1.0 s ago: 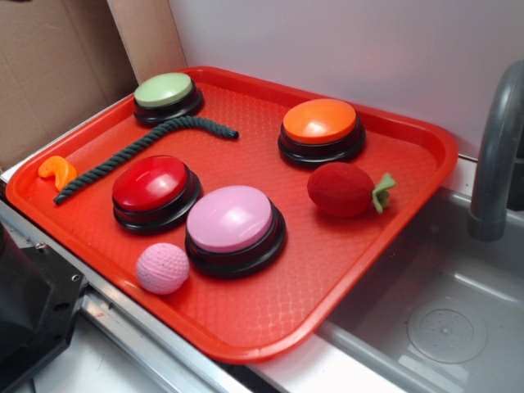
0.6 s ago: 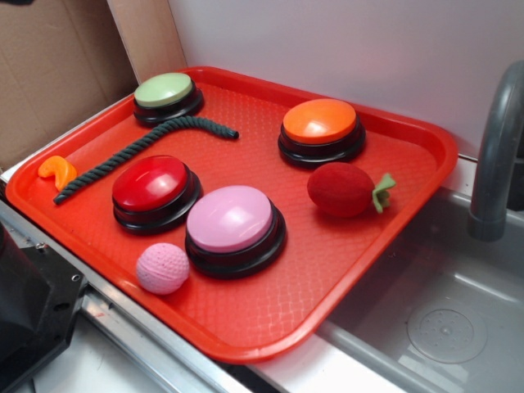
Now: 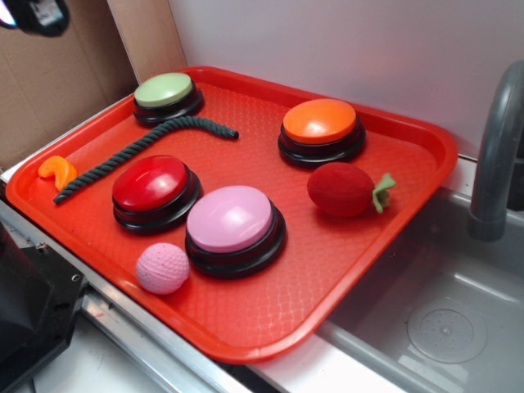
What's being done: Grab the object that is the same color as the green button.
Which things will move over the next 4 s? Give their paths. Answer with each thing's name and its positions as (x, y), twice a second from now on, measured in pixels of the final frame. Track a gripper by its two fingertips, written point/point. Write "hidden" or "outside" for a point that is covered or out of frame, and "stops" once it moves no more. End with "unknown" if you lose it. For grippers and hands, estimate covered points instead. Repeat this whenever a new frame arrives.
dark green rope: (142, 143) (142, 143) (142, 143) (142, 143) (140, 143) (137, 143) (135, 146) (130, 110) (157, 41)
robot's right gripper: (29, 32)/(63, 38) (64, 66)/(101, 70) (90, 101)/(128, 106) (107, 139)/(145, 145) (112, 156)/(149, 161) (114, 158)/(144, 162) (116, 159)/(133, 163) (110, 118)/(122, 119) (146, 41)/(158, 42)

